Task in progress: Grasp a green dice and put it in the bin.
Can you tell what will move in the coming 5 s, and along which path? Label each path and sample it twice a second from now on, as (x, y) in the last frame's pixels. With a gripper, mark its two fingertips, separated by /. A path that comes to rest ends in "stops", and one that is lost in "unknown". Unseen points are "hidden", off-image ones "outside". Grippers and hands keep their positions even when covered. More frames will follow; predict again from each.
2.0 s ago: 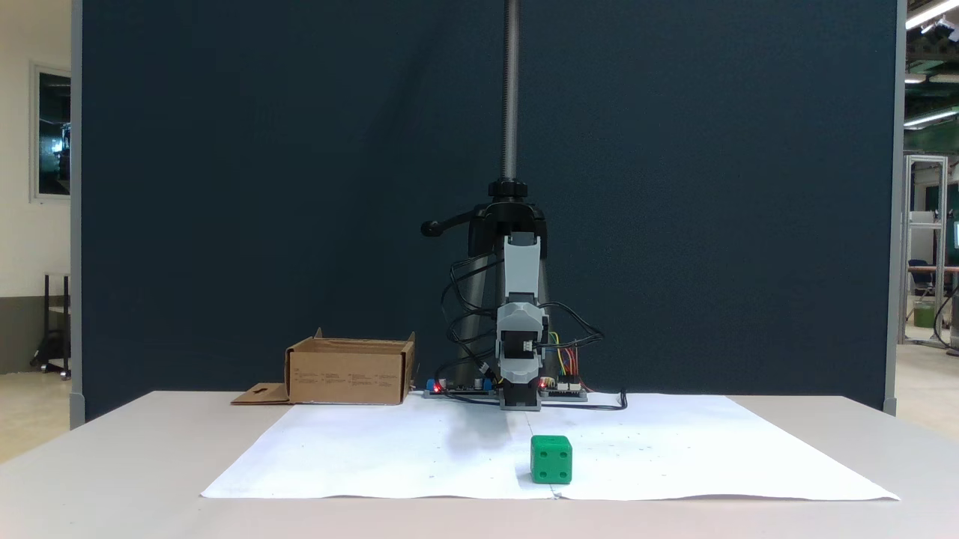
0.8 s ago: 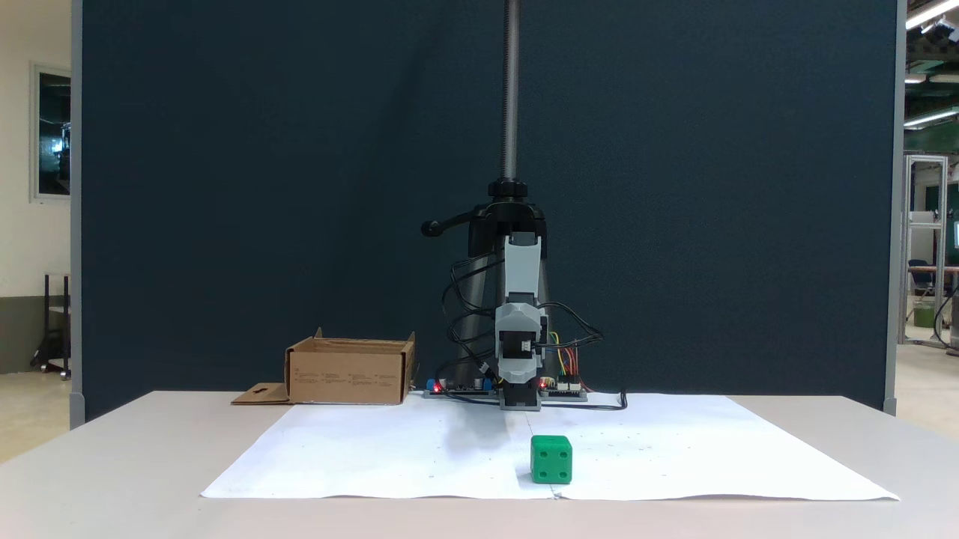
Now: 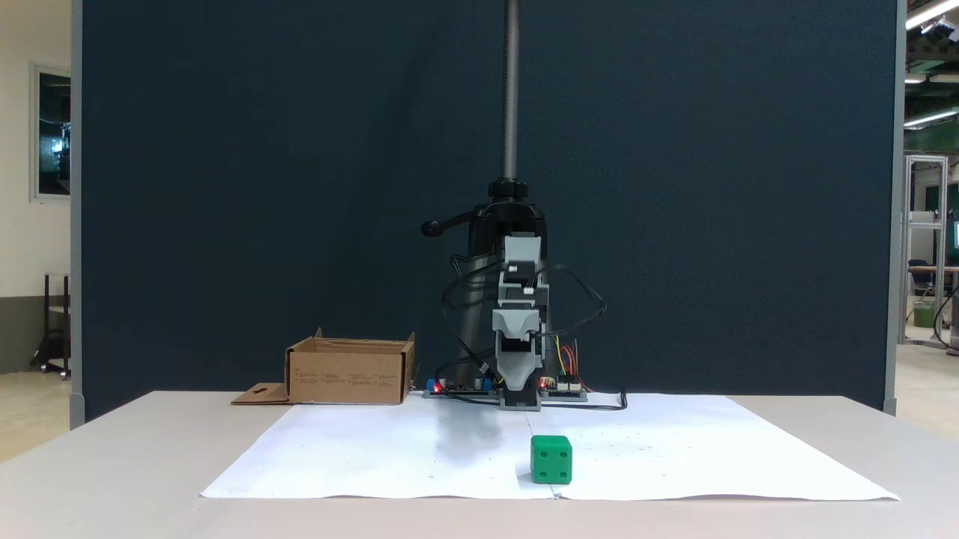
green dice: (551, 458) (551, 458) (551, 458) (551, 458) (551, 458) (551, 458) (551, 458) (550, 457) (523, 437) (414, 350) (370, 329)
gripper: (516, 316)/(519, 357) (527, 338)/(528, 369) (537, 375)/(536, 381) (555, 385)/(553, 388) (565, 434)/(563, 430) (564, 458)/(562, 449) (559, 474)/(557, 462) (556, 480)/(555, 471) (537, 477)/(539, 470) (378, 340)/(397, 349) (294, 298)/(316, 309)

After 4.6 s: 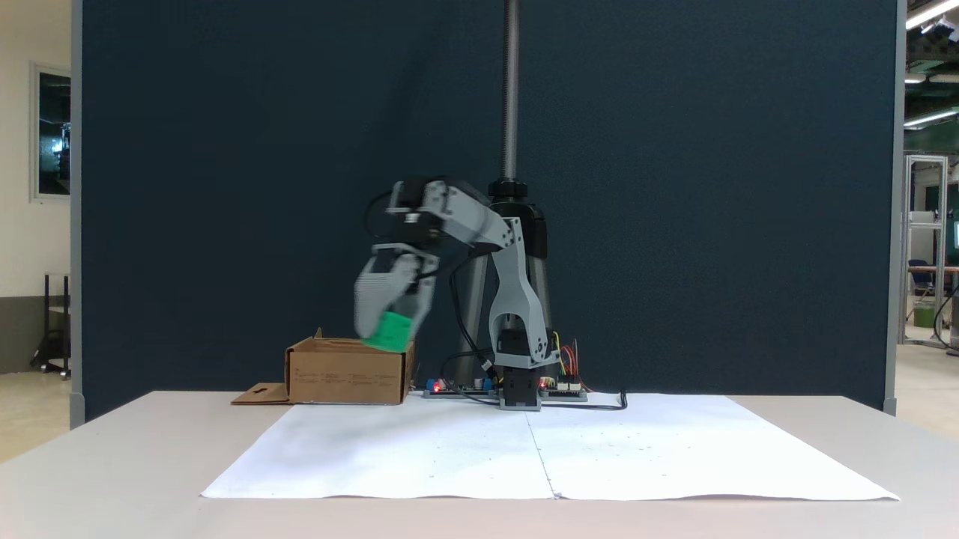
green dice: (390, 331) (365, 329) (341, 327) hidden hidden hidden hidden hidden hidden hidden hidden
gripper: (354, 330)/(375, 339) (293, 295)/(314, 305) (304, 304)/(322, 312) (312, 335)/(331, 340) (299, 334)/(337, 344) (270, 263)/(300, 289) (294, 171)/(315, 217) (461, 267)/(468, 307) (526, 339)/(523, 375) (524, 322)/(521, 367) (522, 299)/(519, 348)

